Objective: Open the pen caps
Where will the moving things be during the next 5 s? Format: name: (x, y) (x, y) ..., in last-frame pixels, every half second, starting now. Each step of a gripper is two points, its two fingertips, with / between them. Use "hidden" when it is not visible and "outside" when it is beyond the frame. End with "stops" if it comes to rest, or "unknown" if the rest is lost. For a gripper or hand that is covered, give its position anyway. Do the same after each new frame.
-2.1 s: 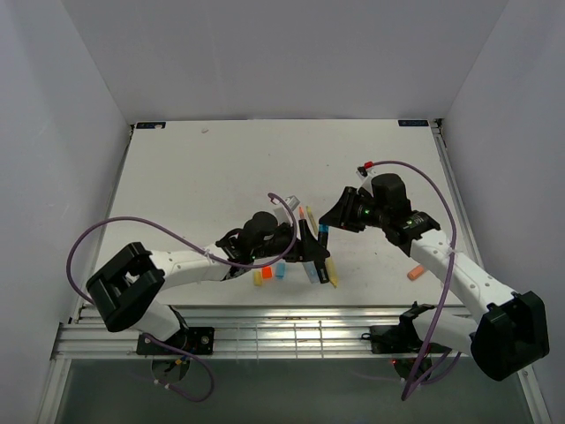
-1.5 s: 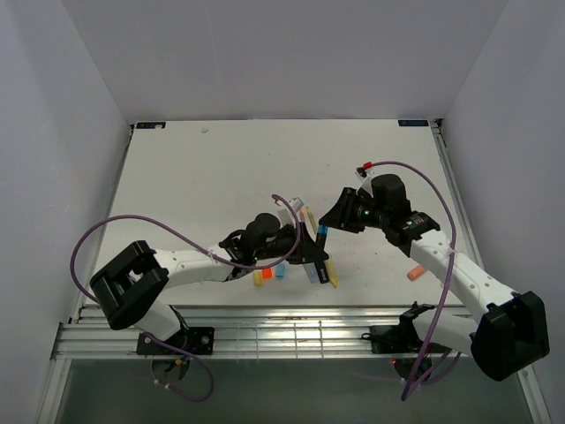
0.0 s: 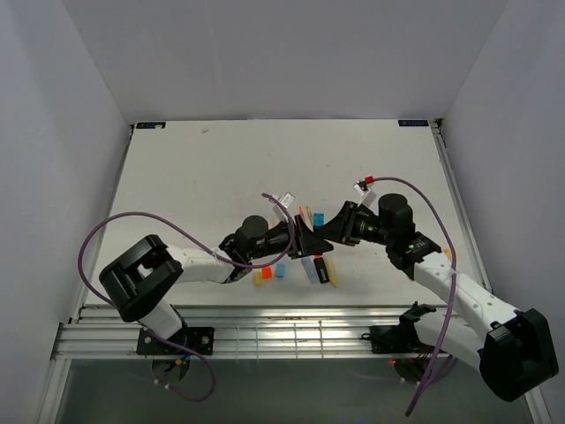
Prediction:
black highlighter with blue tip: (319, 240) (320, 243) (316, 254) (311, 258) (309, 255) (309, 253) (309, 251) (310, 254) (311, 253) (309, 286) (312, 290)
bright blue cap: (319, 219) (319, 223) (313, 234) (307, 239) (306, 236) (305, 234) (305, 232) (305, 235) (302, 235) (277, 199) (276, 201)
robot's left gripper: (327, 248)/(333, 246) (300, 255)/(309, 256) (300, 232)/(310, 232) (305, 234)/(313, 233) (311, 235)/(313, 235) (310, 233)/(312, 232) (309, 231)/(312, 231) (308, 233)/(310, 232) (304, 232)/(306, 231) (278, 195)/(280, 193) (280, 197)/(282, 196)
robot's right gripper: (315, 232)/(318, 232) (315, 236)/(318, 236) (310, 249)/(313, 249) (306, 252)/(309, 251) (305, 249)/(307, 249) (304, 256)/(309, 255) (303, 255)/(305, 255) (304, 261)/(306, 260) (307, 260)/(309, 259) (305, 296)/(307, 295) (311, 299)/(313, 298)

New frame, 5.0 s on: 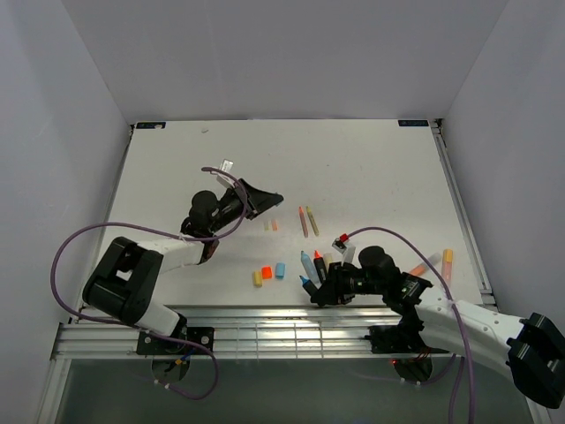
black highlighter with blue tip: (312, 290) (317, 274) (336, 258) (343, 261) (344, 266) (340, 268) stops
bright blue cap: (276, 201) (264, 233) (251, 236) (242, 261) (241, 279) (247, 283) stops
robot's left gripper: (280, 197)/(282, 196) (269, 232)/(269, 231) (253, 234)/(256, 233) (243, 270)/(245, 268) (244, 278)/(246, 276) (244, 282)/(252, 277) (242, 281)/(253, 273) (237, 271)/(250, 262) (240, 268)/(255, 258) (246, 269)/(262, 260) (246, 268)/(262, 259)
robot's right gripper: (311, 299)/(313, 298) (316, 282)/(319, 281) (334, 265)/(337, 265) (342, 265)/(346, 265) (341, 272)/(344, 272) (337, 271)/(344, 272) (336, 267)/(349, 269) (361, 221)/(378, 227) (409, 228)/(433, 247) (414, 247)/(434, 268) (411, 258)/(430, 277)

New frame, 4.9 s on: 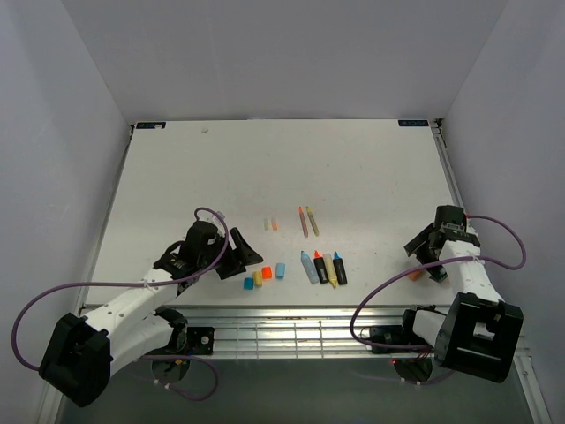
grey highlighter with orange tip: (427, 264) (427, 264) (425, 259) (407, 240) (381, 229) (353, 230) (340, 234) (337, 236) (334, 236) stops
salmon orange cap: (416, 272) (416, 272) (415, 269) (400, 252) (378, 242) (352, 244) (340, 248) (338, 250) (334, 250) stops
robot's left gripper: (246, 268)/(262, 259) (246, 267)/(262, 258) (247, 264)/(262, 256) (246, 256)/(262, 250) (268, 248)/(282, 246) (305, 252)/(322, 251) (318, 249)/(336, 246) (321, 249)/(338, 247) (328, 250)/(342, 248) (335, 255)/(340, 254) (336, 255)/(339, 254)
robot's right gripper: (412, 256)/(431, 275) (411, 257)/(428, 275) (415, 255)/(426, 264) (403, 239)/(409, 242) (375, 229)/(380, 232) (347, 228)/(353, 230) (336, 231)/(341, 233) (334, 233)/(339, 235) (329, 233)/(335, 234) stops

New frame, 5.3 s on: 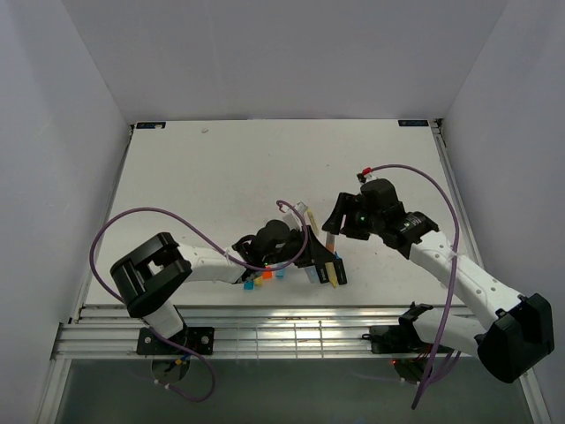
grey highlighter with orange tip: (331, 238) (330, 238) (329, 239) (328, 239) (325, 242) (320, 239) (339, 194) (349, 220) (356, 254) (357, 264) (355, 267)
salmon orange cap: (329, 253) (329, 253) (328, 253) (328, 254) (326, 256) (319, 254) (315, 264) (283, 269) (247, 274) (238, 282) (241, 286)
robot's left gripper: (332, 259)/(336, 258) (332, 259)/(336, 258) (331, 260)/(334, 259) (330, 261)/(334, 261) (328, 263)/(332, 262) (322, 263)/(326, 263) (318, 270)/(321, 270) (264, 246)/(267, 245) (242, 278)/(246, 276) (238, 287)/(242, 284) (237, 287)/(248, 278)
robot's right gripper: (323, 227)/(339, 230) (326, 229)/(336, 231) (325, 234)/(333, 235) (324, 238)/(330, 239) (323, 240)/(328, 241) (319, 238)/(324, 239) (339, 189)/(344, 191) (352, 221)/(358, 222) (355, 258)/(360, 258) (353, 260)/(358, 260) (352, 264)/(357, 264)

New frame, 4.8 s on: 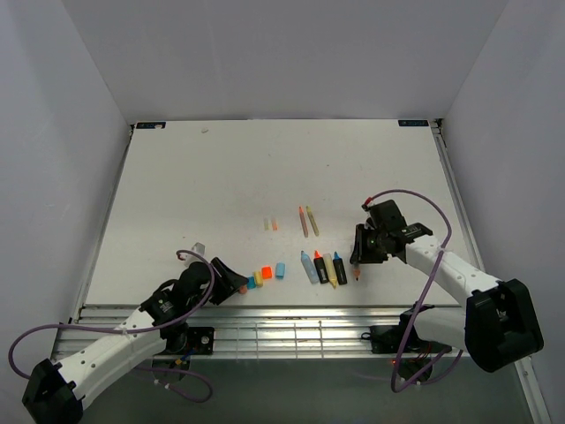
translucent pink highlighter: hidden hidden hidden (446, 272) (446, 272) (446, 272) (447, 269) (444, 263) (430, 255) (389, 238) (341, 239)
yellow-orange cap: (448, 256) (448, 256) (448, 256) hidden (448, 256) (448, 256) hidden hidden hidden hidden (327, 220)
robot's left gripper: (237, 287)/(246, 279) (237, 287)/(250, 275) (233, 287)/(250, 271) (229, 288)/(249, 273) (232, 288)/(254, 275) (234, 288)/(256, 275) (235, 288)/(256, 275) (236, 287)/(257, 274) (237, 287)/(258, 274) (243, 266)/(263, 256) (276, 247)/(295, 238)
robot's right gripper: (352, 260)/(358, 261) (349, 267)/(354, 267) (343, 255)/(361, 256) (411, 220)/(436, 235) (434, 242)/(457, 262) (433, 246)/(455, 266) (433, 254)/(455, 273) (433, 254)/(449, 270) (433, 248)/(438, 253) (390, 232)/(396, 234) (330, 226)/(335, 225)

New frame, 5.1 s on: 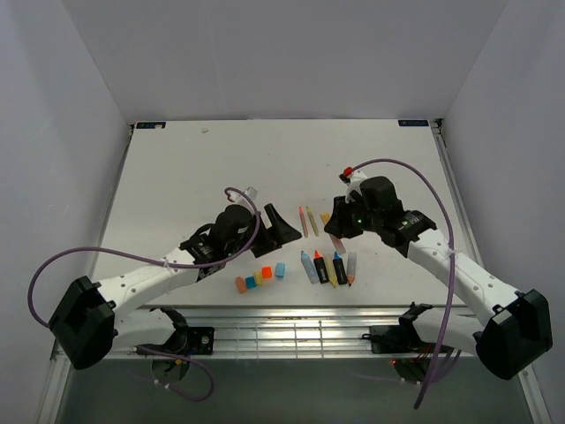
translucent pink highlighter: (335, 239) (321, 250) (319, 252) (318, 252) (317, 252) (316, 254) (317, 263) (330, 276) (356, 261) (370, 254) (367, 255)
yellow-orange cap: (327, 220) (309, 233) (308, 234) (307, 234) (306, 235) (305, 236) (292, 219) (259, 198) (243, 241) (233, 275) (231, 284)
robot's left gripper: (281, 244)/(300, 234) (296, 235)/(314, 225) (304, 232)/(314, 226) (307, 232)/(311, 230) (307, 233)/(311, 231) (305, 232)/(309, 230) (300, 226)/(304, 224) (259, 187)/(263, 184) (236, 250)/(240, 247) (231, 272)/(234, 269) (229, 284)/(232, 280)
robot's right gripper: (326, 228)/(331, 226) (309, 238)/(314, 236) (306, 241)/(311, 238) (305, 241)/(309, 239) (301, 245)/(313, 240) (305, 248)/(309, 246) (301, 246)/(306, 244) (320, 275)/(325, 272) (365, 248)/(370, 249) (364, 249)/(370, 250) (361, 252)/(366, 253)

